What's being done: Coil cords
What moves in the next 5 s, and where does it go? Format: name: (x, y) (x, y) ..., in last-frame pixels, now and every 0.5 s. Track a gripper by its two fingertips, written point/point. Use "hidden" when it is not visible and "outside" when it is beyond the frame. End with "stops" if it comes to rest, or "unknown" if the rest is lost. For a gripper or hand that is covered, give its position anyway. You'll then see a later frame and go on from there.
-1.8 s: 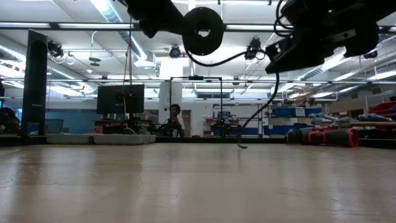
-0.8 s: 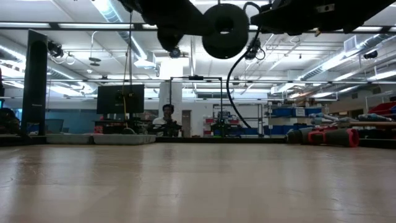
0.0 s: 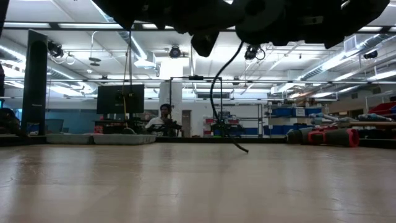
black spool: (260, 17) (263, 3) (264, 2) (265, 0) (263, 0) stops
black cord: (228, 73) (222, 77) (251, 76) (280, 76) (285, 76) (280, 74) (268, 71) (264, 72) (256, 71) (252, 72) (248, 73)
robot's left gripper: (245, 16)/(245, 16) outside outside outside outside outside outside outside outside stops
robot's right gripper: (240, 25)/(240, 25) (237, 32)/(236, 32) (243, 36)/(240, 38) (253, 39)/(250, 42) (256, 38)/(253, 41) (267, 53)/(264, 57) (275, 61)/(270, 67) (271, 63)/(267, 68) (266, 66)/(263, 71) (256, 68)/(253, 71) (251, 81)/(249, 84)

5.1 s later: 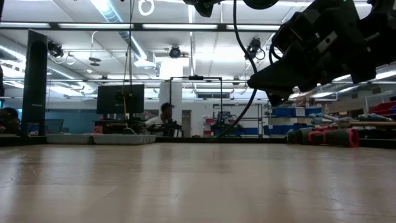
black spool: (260, 0) (260, 0) (257, 5) (251, 17) (244, 29) (242, 34) (256, 10) (262, 0) hidden hidden (253, 31)
black cord: (248, 74) (251, 78) (260, 94) (266, 94) (272, 95) (276, 93) (272, 77) (263, 75) (261, 68) (270, 73) (280, 93)
robot's left gripper: outside outside (245, 9)/(245, 9) (234, 31)/(234, 31) (221, 48)/(221, 48) (228, 37)/(228, 37) outside outside outside outside (248, 21)/(248, 21)
robot's right gripper: (251, 81)/(249, 85) (253, 86)/(253, 86) (269, 107)/(268, 107) (273, 114)/(273, 114) (272, 83)/(272, 83) (281, 81)/(281, 81) (277, 71)/(277, 71) (269, 70)/(269, 70) (264, 73)/(264, 73) (273, 87)/(273, 87) (298, 105)/(298, 105)

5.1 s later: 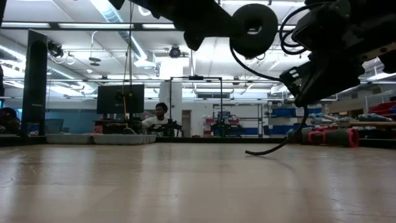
black spool: (253, 31) (244, 39) (236, 47) (250, 36) (271, 20) (272, 0) hidden hidden hidden hidden hidden
black cord: (282, 97) (275, 84) (268, 72) (258, 57) (247, 42) (244, 35) (233, 42) (250, 34) (254, 30) (267, 39) (285, 59)
robot's left gripper: (243, 30)/(243, 30) (226, 47)/(226, 47) (220, 48)/(220, 48) (235, 36)/(235, 36) (255, 18)/(255, 18) outside outside outside outside outside outside
robot's right gripper: (298, 104)/(298, 104) (304, 84)/(304, 84) (280, 54)/(280, 54) (267, 28)/(267, 28) (271, 6)/(270, 6) (247, 14)/(247, 14) (242, 14)/(240, 15) (243, 18)/(241, 19) (247, 11)/(244, 14) (245, 13)/(244, 13) (265, 29)/(265, 30)

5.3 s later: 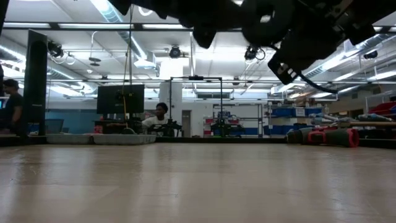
black spool: (267, 17) (257, 41) (250, 59) (251, 69) (250, 72) (249, 74) stops
black cord: (296, 70) (298, 71) (303, 71) (296, 78) (262, 78) (228, 79) (201, 80) stops
robot's left gripper: (255, 17)/(255, 17) (246, 43)/(246, 43) (238, 61)/(238, 61) (238, 77)/(238, 77) stops
robot's right gripper: (278, 56)/(277, 57) (276, 58)/(274, 61) (279, 68)/(277, 72) (282, 79)/(280, 83) (288, 80)/(286, 83) (281, 83)/(280, 86) (276, 83)/(275, 85) (274, 82)/(273, 84) (275, 82)/(273, 85) (271, 80)/(269, 82) (269, 81)/(268, 83)

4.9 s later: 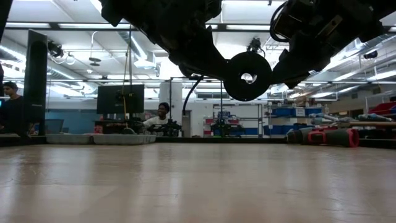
black spool: (247, 76) (247, 76) (248, 76) (248, 76) (256, 61) (275, 23) (286, 0) hidden hidden hidden hidden
black cord: (200, 80) (200, 80) (202, 79) (204, 78) (211, 69) (227, 46) (240, 28) (247, 18) stops
robot's left gripper: (237, 80)/(237, 80) (237, 80)/(237, 80) (234, 83)/(234, 83) (228, 89)/(228, 89) (243, 49)/(243, 49) outside outside outside outside outside outside
robot's right gripper: (269, 80)/(267, 82) (269, 82)/(267, 83) (270, 93)/(269, 94) (271, 99)/(269, 101) (258, 81)/(256, 81) (251, 72)/(246, 73) (252, 68)/(247, 68) (251, 68)/(246, 67) (251, 57)/(246, 57) (253, 42)/(248, 43) (249, 35)/(244, 37)

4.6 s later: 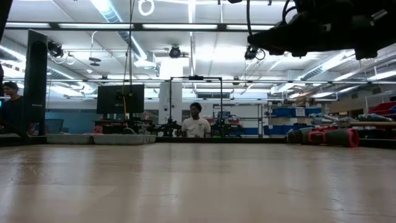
black spool: hidden hidden hidden hidden hidden hidden (244, 40) (244, 48) (254, 78) (258, 128) (255, 132)
black cord: (249, 17) (249, 17) (259, 17) (270, 17) (274, 24) (273, 36) (272, 48) (272, 50) (268, 74) (262, 151) (260, 150)
robot's left gripper: outside outside outside outside outside (259, 3)/(259, 3) (245, 24)/(245, 24) (229, 44)/(229, 44) (247, 79)/(247, 79) (248, 142)/(248, 142) (245, 152)/(245, 152)
robot's right gripper: (253, 40)/(248, 41) (248, 38)/(243, 40) (245, 37)/(243, 37) (258, 57)/(257, 57) (294, 60)/(293, 61) (297, 68)/(297, 68) (291, 73)/(290, 74) (275, 58)/(275, 58) (269, 51)/(268, 53) (270, 72)/(268, 75) (269, 74)/(268, 77)

